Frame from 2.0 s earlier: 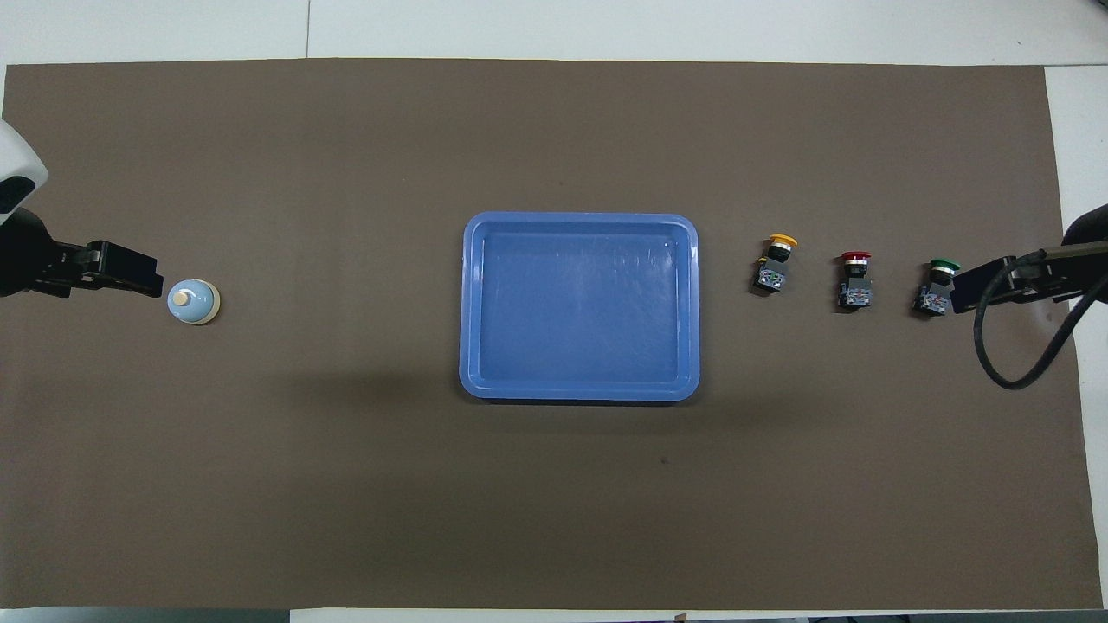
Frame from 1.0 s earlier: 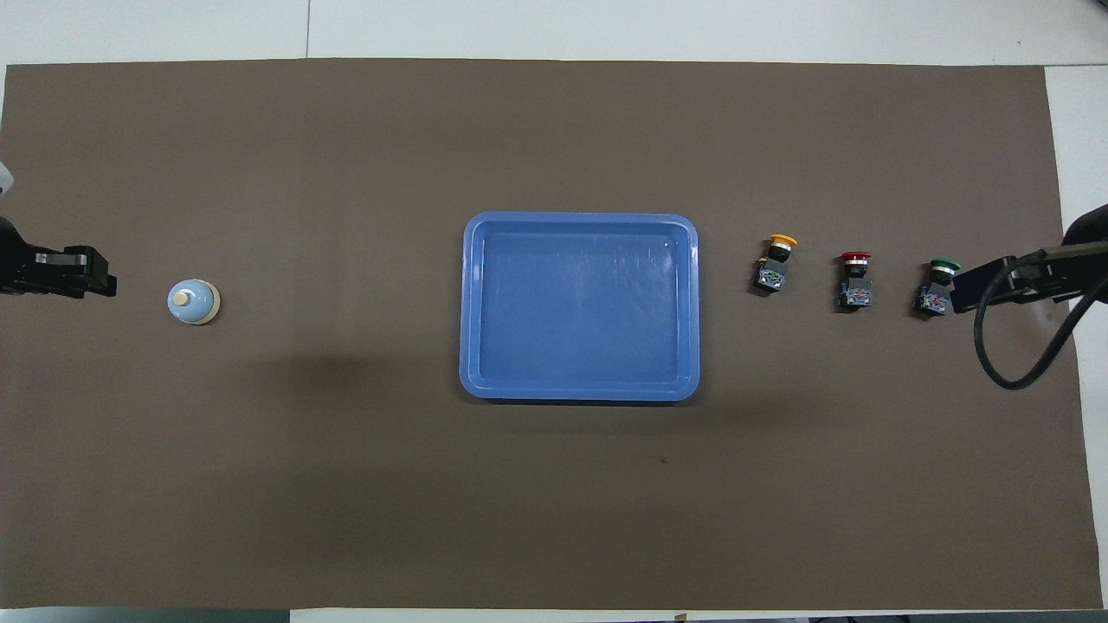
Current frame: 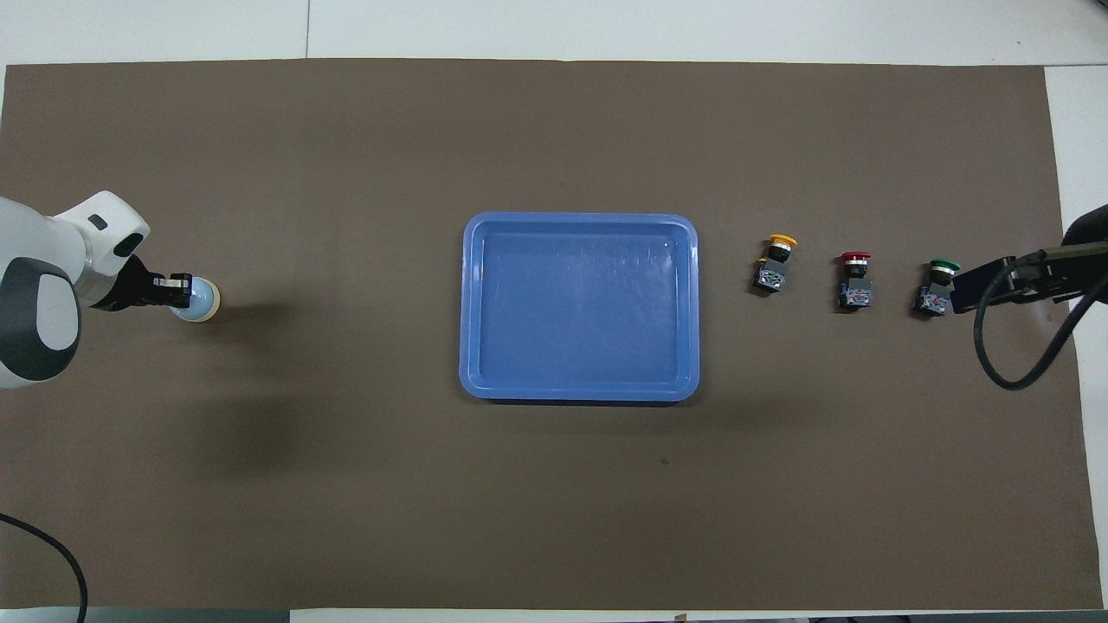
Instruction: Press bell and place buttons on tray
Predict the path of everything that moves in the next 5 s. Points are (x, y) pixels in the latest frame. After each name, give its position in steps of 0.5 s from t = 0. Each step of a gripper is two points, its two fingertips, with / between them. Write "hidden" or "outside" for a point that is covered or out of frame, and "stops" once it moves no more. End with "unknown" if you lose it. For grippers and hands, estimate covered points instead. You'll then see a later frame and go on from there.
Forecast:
yellow-capped push button: (776, 265) (776, 265) (776, 265) (776, 265) (776, 265) (776, 265) (776, 265) (776, 265) hidden hidden (635, 273)
robot's left gripper: (177, 299)/(177, 299) (176, 294)/(137, 296) (128, 326)/(45, 328) (141, 320)/(56, 323) (158, 311)/(74, 314) (160, 311)/(74, 312) (154, 304)/(66, 306) (156, 293)/(68, 295) stops
robot's right gripper: (1055, 291)/(960, 301) (1055, 291)/(960, 301) (1055, 291)/(960, 301) (1065, 292)/(969, 302) (1022, 271)/(931, 280) (857, 260)/(787, 257) (816, 254)/(754, 249) (794, 255)/(749, 252) (784, 255)/(763, 253) (752, 234)/(727, 232) (650, 267)/(628, 263)

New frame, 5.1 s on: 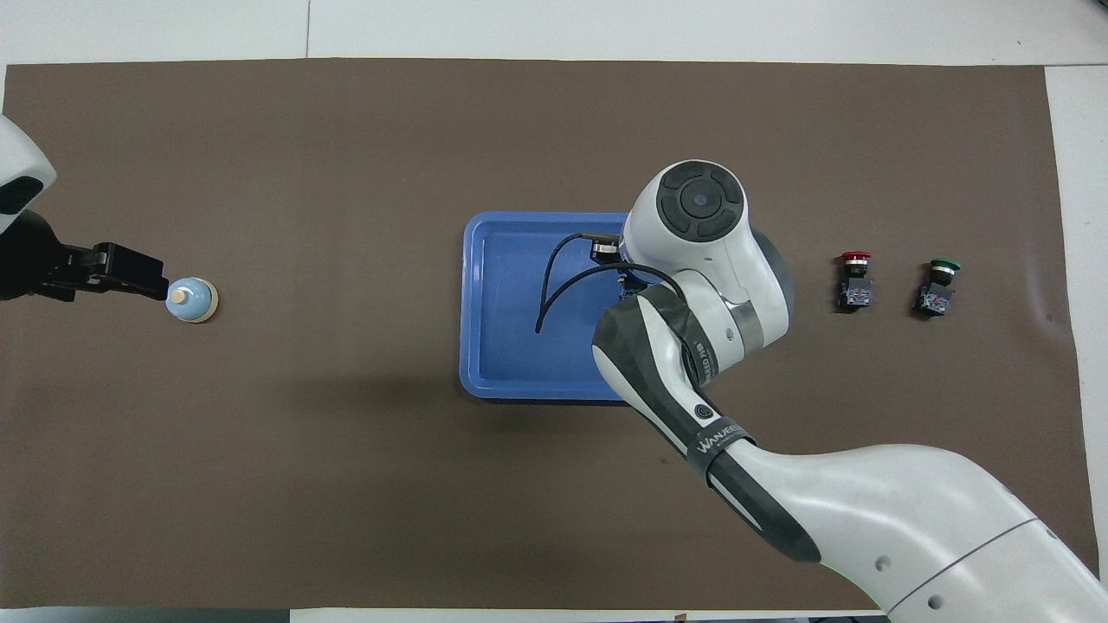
red-capped push button: (855, 280) (855, 280) hidden (855, 280) (855, 280) (855, 280) (851, 274) (786, 247) (640, 279) (582, 294) (573, 297)
robot's right gripper: (645, 273)/(623, 269) (646, 285)/(624, 281) (717, 282)/(653, 263) (898, 243)/(826, 233) (910, 264)/(846, 259) (888, 281)/(831, 277) (864, 280)/(836, 278) (822, 241)/(790, 239) (654, 277)/(622, 274) (589, 294)/(561, 290) (597, 303)/(556, 294)

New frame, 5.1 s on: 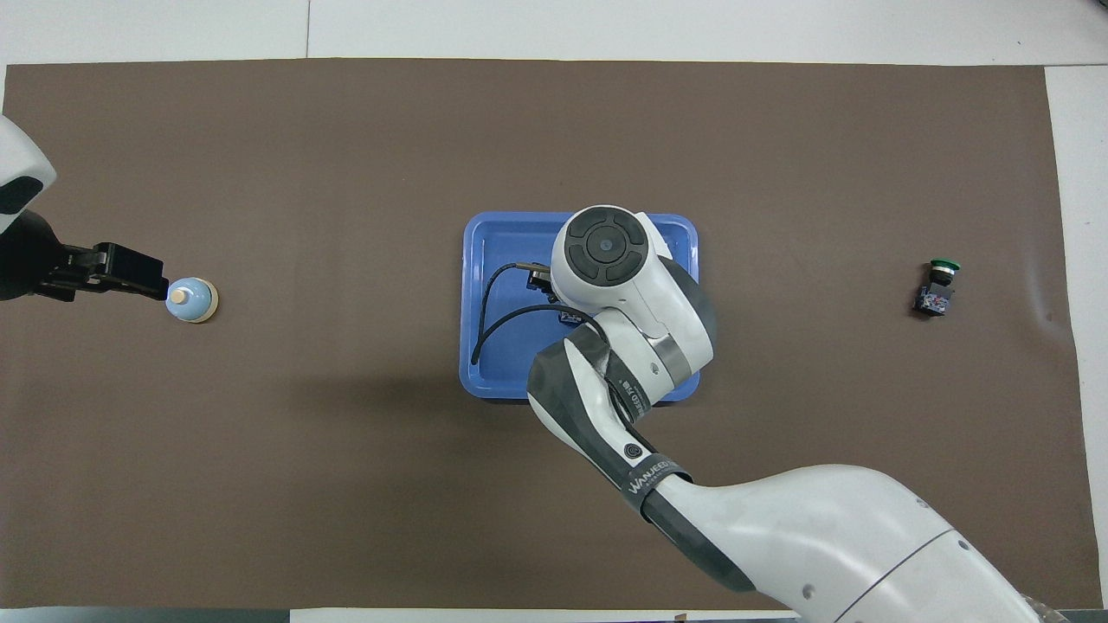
green-capped push button: (937, 289) hidden hidden (937, 289) (937, 289) (937, 289) (930, 285) (859, 256) (786, 228) hidden hidden
robot's right gripper: (606, 304)/(553, 292) (773, 248)/(701, 233) (965, 230)/(889, 224) (991, 271)/(924, 260) (980, 281)/(917, 269) (964, 282)/(915, 272) (945, 281)/(923, 277) (889, 238)/(866, 232) (695, 239)/(671, 234) (566, 276)/(544, 273) (537, 296)/(516, 295)

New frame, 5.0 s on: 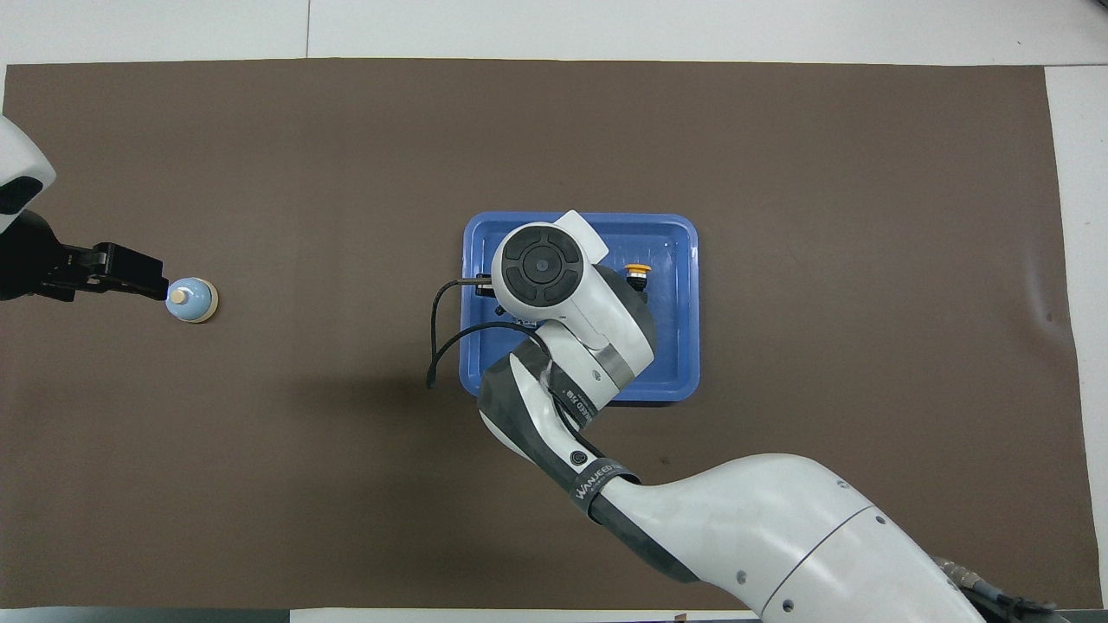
robot's right gripper: (537, 295)/(516, 294) (537, 309)/(507, 306) (607, 279)/(543, 260) (786, 236)/(708, 219) (967, 246)/(877, 249) (1048, 291)/(948, 297) (1036, 292)/(940, 297) (1050, 291)/(952, 296) stops

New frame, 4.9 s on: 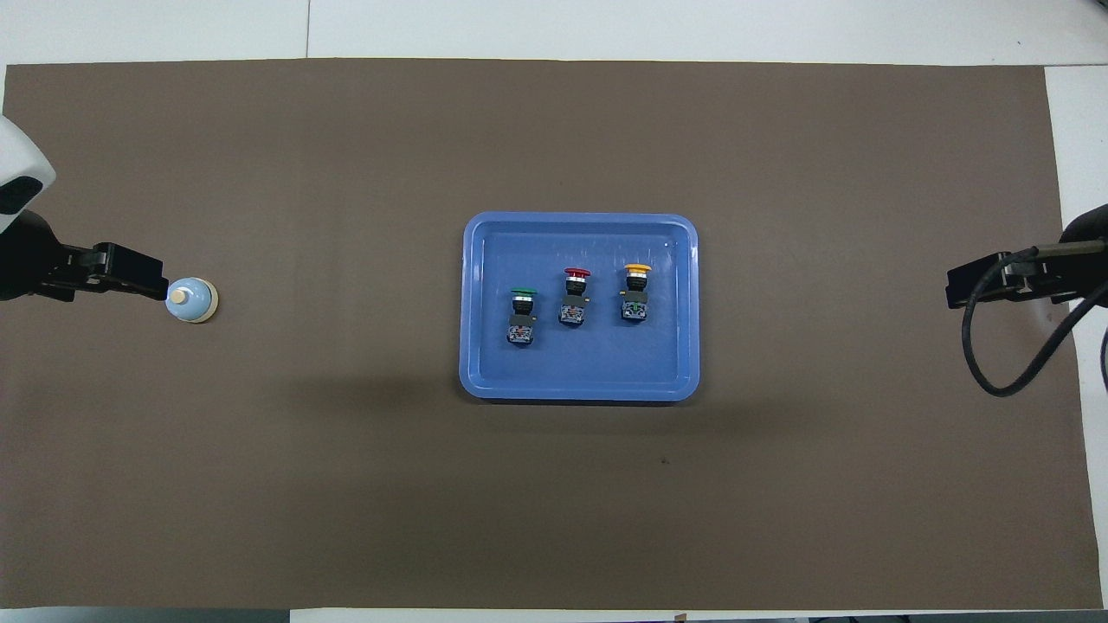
robot's left gripper: (150, 289)/(62, 291) (150, 289)/(62, 291) (150, 289)/(62, 291) (150, 289)/(62, 291) (150, 289)/(62, 291) (150, 289)/(62, 291) (135, 285)/(74, 289) (119, 287)/(118, 287) (160, 294)/(160, 294) (175, 295)/(170, 295) (159, 281)/(97, 287)

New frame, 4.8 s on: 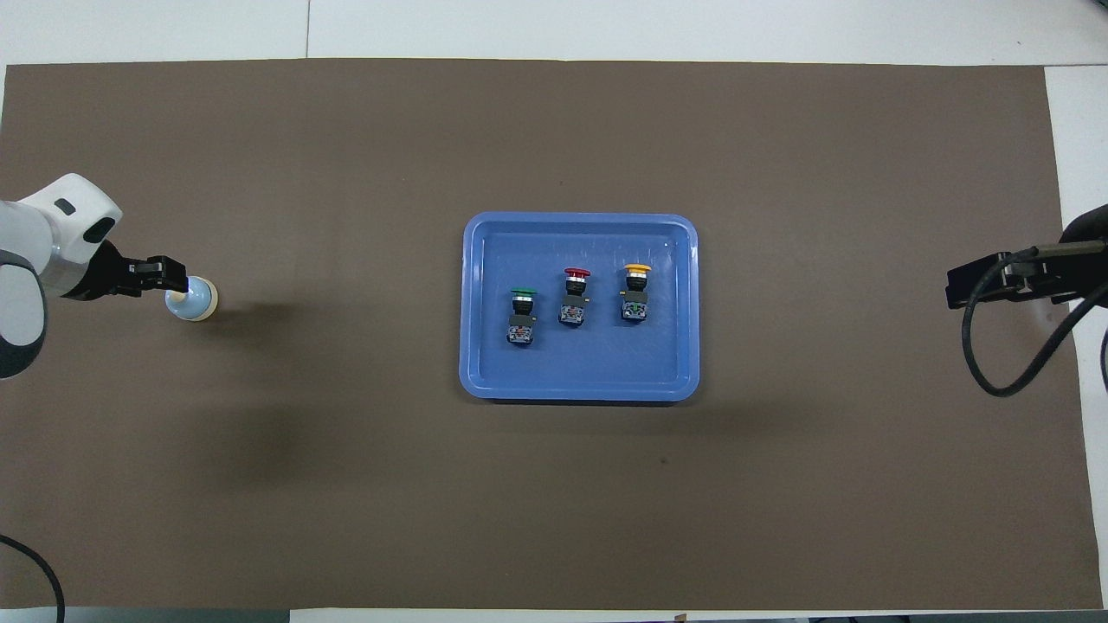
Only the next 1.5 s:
robot's left gripper: (175, 284)/(133, 288) (101, 298)/(17, 304) (120, 301)/(35, 302) (118, 289)/(30, 288)

